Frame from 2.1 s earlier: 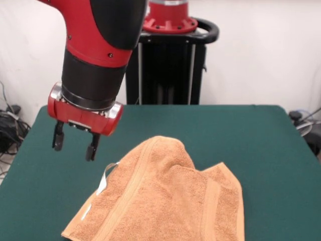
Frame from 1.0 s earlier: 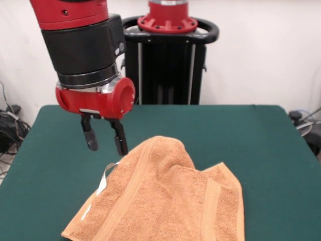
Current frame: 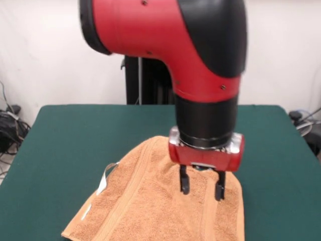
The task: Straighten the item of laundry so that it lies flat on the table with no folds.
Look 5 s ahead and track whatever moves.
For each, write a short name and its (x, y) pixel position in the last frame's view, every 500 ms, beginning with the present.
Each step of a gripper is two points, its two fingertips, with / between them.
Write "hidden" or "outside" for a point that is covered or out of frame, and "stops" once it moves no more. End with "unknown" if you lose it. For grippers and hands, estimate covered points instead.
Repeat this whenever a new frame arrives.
gripper: (216, 196)/(192, 192) (209, 200)/(187, 196) (191, 186)/(171, 181) (192, 143)/(174, 139) (192, 141)/(175, 137) (191, 182)/(173, 177) (204, 208)/(184, 202) (214, 206)/(194, 200) (223, 187)/(203, 182) (230, 185)/(210, 179) (232, 187)/(212, 181)

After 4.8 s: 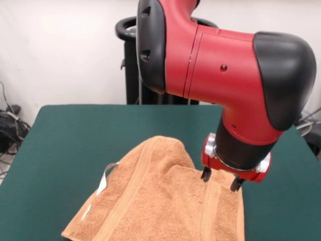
gripper: (232, 187)/(212, 181) (233, 185)/(213, 179) (223, 179)/(205, 173) (220, 179)/(201, 173) (215, 185)/(197, 178) (210, 192)/(193, 186) (209, 196)/(192, 190) (205, 198)/(193, 193) (199, 197)/(199, 197) (199, 197)/(199, 197) (208, 199)/(190, 193)

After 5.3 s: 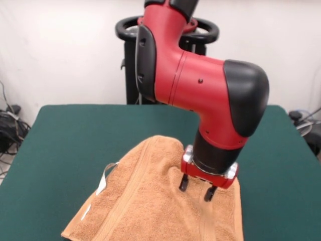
gripper: (206, 198)/(189, 191) (184, 197)/(167, 190) (186, 190)/(169, 183) (193, 173)/(177, 167) (193, 173)/(178, 167) (193, 173)/(178, 167) (185, 170)/(185, 170) (136, 173)/(136, 173) (16, 151)/(16, 151) outside (7, 161)/outside

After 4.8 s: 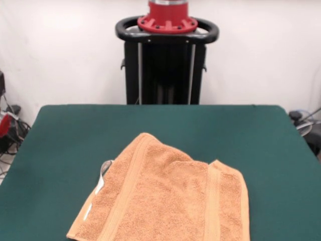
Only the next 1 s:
gripper: outside (5, 159)/outside (13, 167)/outside

